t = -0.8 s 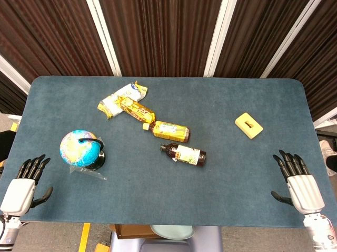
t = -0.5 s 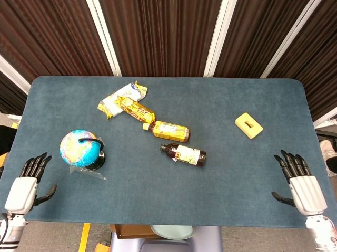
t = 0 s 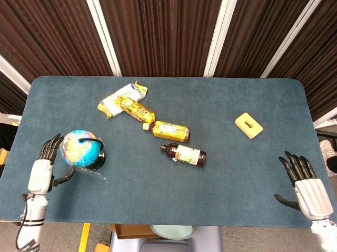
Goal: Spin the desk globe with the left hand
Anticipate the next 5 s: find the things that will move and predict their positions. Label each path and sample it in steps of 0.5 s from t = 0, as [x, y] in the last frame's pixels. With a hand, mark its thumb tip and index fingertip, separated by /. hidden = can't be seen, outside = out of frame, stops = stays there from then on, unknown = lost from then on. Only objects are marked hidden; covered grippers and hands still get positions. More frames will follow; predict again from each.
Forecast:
left robot hand: [74, 166]/[63, 137] [83, 161]/[71, 131] [77, 159]/[64, 130] [71, 158]/[57, 129] [66, 155]/[53, 128] [62, 151]/[49, 124] [59, 144]/[52, 120] [63, 143]/[47, 117] [75, 156]/[59, 127] [77, 158]/[62, 129] [71, 158]/[55, 129]

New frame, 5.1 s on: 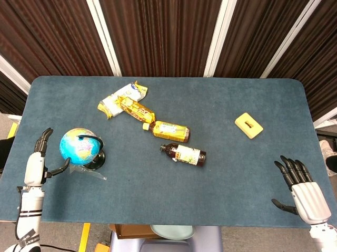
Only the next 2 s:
left robot hand: [69, 158]/[53, 130] [64, 152]/[51, 127] [57, 144]/[54, 122] [60, 141]/[53, 118] [53, 177]/[50, 149]

